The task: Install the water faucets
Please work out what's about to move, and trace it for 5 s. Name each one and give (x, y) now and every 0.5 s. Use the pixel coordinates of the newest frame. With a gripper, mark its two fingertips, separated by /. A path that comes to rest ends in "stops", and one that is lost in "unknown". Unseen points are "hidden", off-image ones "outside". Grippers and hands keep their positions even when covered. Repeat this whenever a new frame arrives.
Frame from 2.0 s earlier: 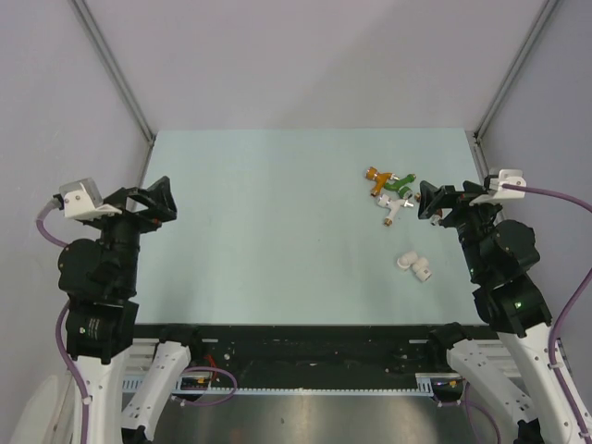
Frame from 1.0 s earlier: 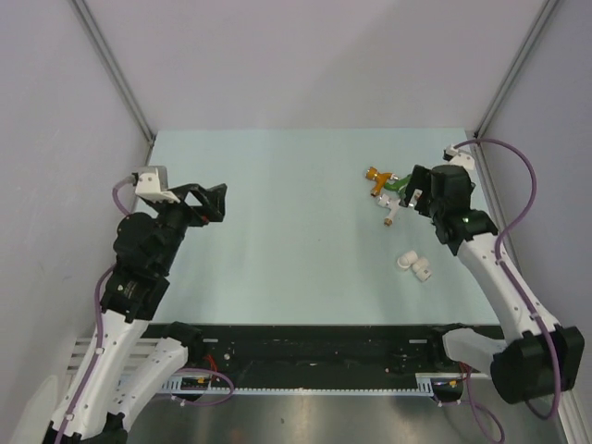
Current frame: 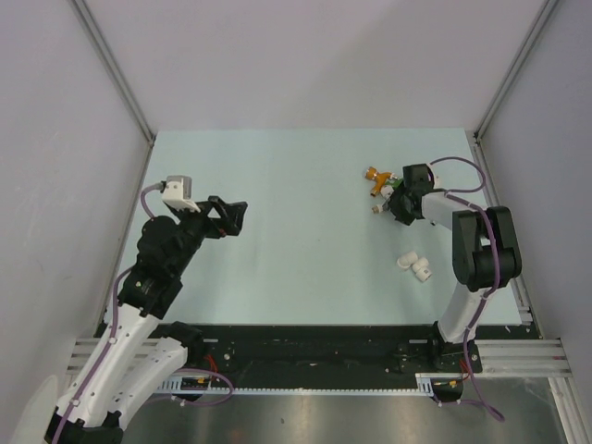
white faucet with chrome knob: (389, 202) (390, 201) (389, 201) (386, 200) (368, 203) (338, 191) (329, 193) (331, 194) (332, 203) (334, 216) (336, 220)
robot's left gripper: (214, 202)/(245, 203) (219, 209)/(248, 210) (221, 218)/(250, 218) (228, 224)/(256, 226) (256, 229)/(279, 232) (293, 220)/(313, 224) (317, 217)/(330, 220) (329, 218)/(329, 218) (313, 222)/(314, 223) (318, 241)/(319, 243) (322, 245)/(322, 248)
robot's right gripper: (385, 209)/(397, 218) (385, 196)/(397, 209) (384, 200)/(394, 210) (387, 206)/(391, 209) (370, 212)/(371, 213) (337, 196)/(340, 197) (326, 201)/(328, 202) (324, 199)/(336, 200) (339, 204)/(361, 180) (341, 234)/(350, 201) (335, 243)/(338, 215)

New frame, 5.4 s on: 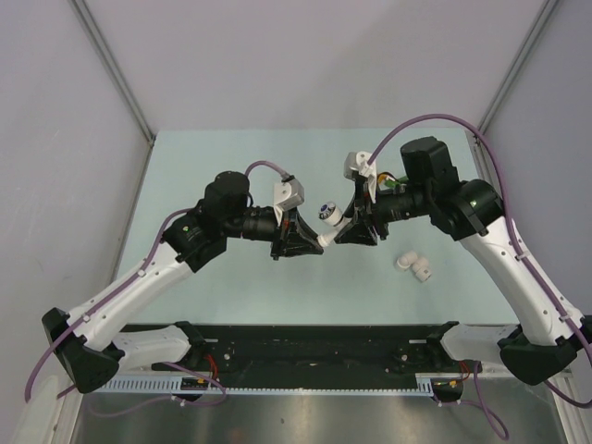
white faucet with chrome knob: (338, 223) (346, 215) (418, 193) (476, 194) (477, 206) (476, 208) (460, 205) (443, 202) (439, 202) stops
white pipe elbow fitting: (407, 260) (407, 260) (407, 260) (407, 260) (407, 260) (383, 264) (320, 247) (289, 250) (279, 256) stops
robot's left gripper: (323, 246)/(323, 249) (322, 237)/(324, 255) (327, 208)/(344, 235) (383, 243)/(401, 266) (404, 244)/(419, 260) (401, 255)/(406, 260) (308, 229)/(314, 227) (285, 244)/(289, 239) (266, 259)/(276, 242) (236, 228)/(263, 221) (241, 243)/(267, 237)
robot's right gripper: (335, 240)/(336, 228) (341, 235)/(342, 226) (411, 185)/(421, 184) (462, 200)/(471, 203) (460, 214)/(470, 217) (460, 216)/(469, 218) (444, 214)/(453, 216) (429, 211)/(438, 213) (428, 212)/(437, 213) (427, 211)/(436, 212) (423, 212)/(432, 212)

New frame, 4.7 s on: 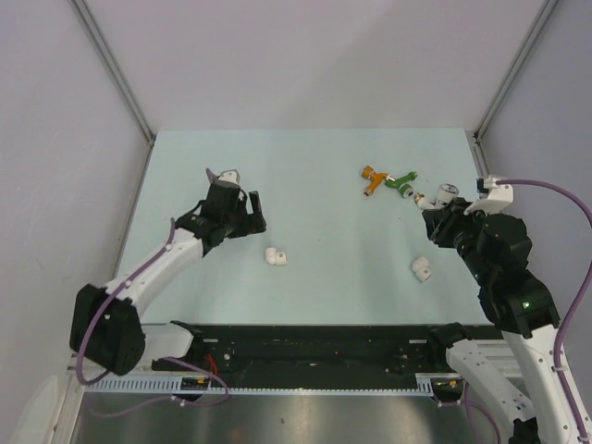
white faucet with chrome knob: (438, 201) (432, 202) (426, 203) (402, 208) (378, 213) (351, 221) (319, 238) (311, 231) (306, 223) (301, 217) (298, 215)
white pipe elbow fitting: (276, 257) (276, 257) (276, 256) (277, 236) (278, 216) (277, 201) (270, 200) (267, 203) (265, 198) stops
robot's left gripper: (235, 229)/(263, 224) (250, 243)/(274, 237) (264, 252)/(282, 248) (270, 254)/(279, 252) (271, 233)/(280, 232) (264, 185)/(274, 183) (262, 184)/(272, 186) (261, 181)/(271, 185) (253, 177)/(265, 181) (250, 174)/(263, 177) (255, 176)/(267, 179)
robot's right gripper: (424, 211)/(433, 212) (419, 212)/(428, 212) (414, 214)/(422, 214) (412, 216)/(421, 216) (388, 220)/(395, 216) (343, 235)/(346, 225) (316, 237)/(317, 226) (308, 229)/(309, 219) (304, 218)/(307, 207) (298, 213)/(301, 203) (296, 209)/(299, 199)

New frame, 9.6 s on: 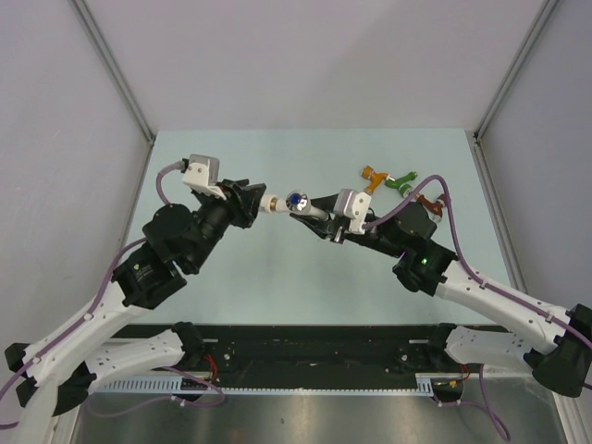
white faucet with chrome knob: (297, 205) (298, 202) (299, 198) (300, 195) (303, 195) (306, 192) (311, 190) (313, 201) (313, 205) (318, 202) (322, 197)
white pipe elbow fitting: (264, 203) (260, 199) (257, 196) (254, 194) (254, 194) (259, 190) (269, 184) (274, 195) (274, 202) (278, 200) (278, 195)
robot's left gripper: (253, 182)/(265, 185) (251, 181)/(263, 184) (248, 179)/(260, 182) (245, 180)/(256, 184) (248, 183)/(256, 187) (247, 183)/(278, 205) (230, 163)/(267, 171) (259, 194)/(282, 188) (278, 202)/(288, 193) (284, 197)/(288, 194) (287, 191)/(290, 192)
robot's right gripper: (291, 211)/(295, 201) (288, 211)/(293, 202) (287, 206)/(292, 201) (286, 204)/(290, 201) (290, 203)/(292, 201) (291, 203)/(295, 201) (299, 199)/(304, 195) (302, 208)/(307, 199) (301, 211)/(305, 201) (304, 210)/(308, 200) (308, 203)/(311, 198)

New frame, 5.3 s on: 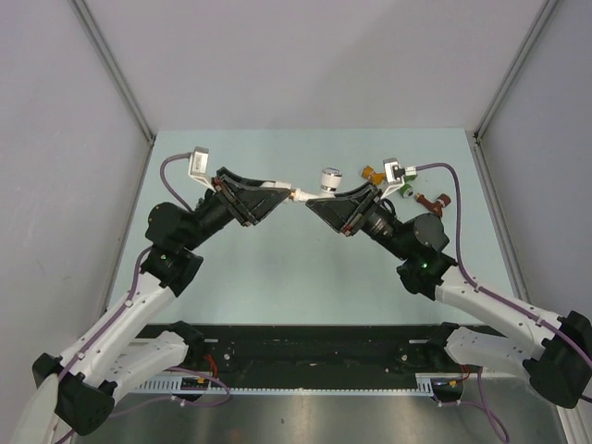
white faucet with chrome knob: (324, 192) (327, 192) (327, 210) (321, 211) (316, 204) (321, 206) (319, 209) (316, 210) (312, 206) (306, 201) (308, 202)
white pipe elbow fitting: (277, 190) (278, 191) (284, 203) (283, 204) (279, 200) (281, 199) (280, 200) (276, 199) (268, 194) (262, 190) (269, 192)
robot's left gripper: (286, 185)/(290, 190) (291, 186)/(295, 200) (293, 193)/(297, 207) (287, 197)/(293, 201) (284, 197)/(288, 193) (289, 194)/(291, 190) (289, 198)/(292, 193) (286, 190)/(288, 191) (276, 186)/(280, 197) (267, 183)/(273, 192) (274, 188)/(279, 186)
robot's right gripper: (308, 200)/(310, 197) (312, 200)/(312, 199) (317, 193)/(319, 194) (329, 187)/(341, 186) (341, 228)/(358, 191) (329, 236)/(337, 202) (314, 222)/(317, 206) (311, 217)/(314, 205) (307, 206)/(306, 203) (331, 184)/(333, 181) (344, 216)/(366, 179)

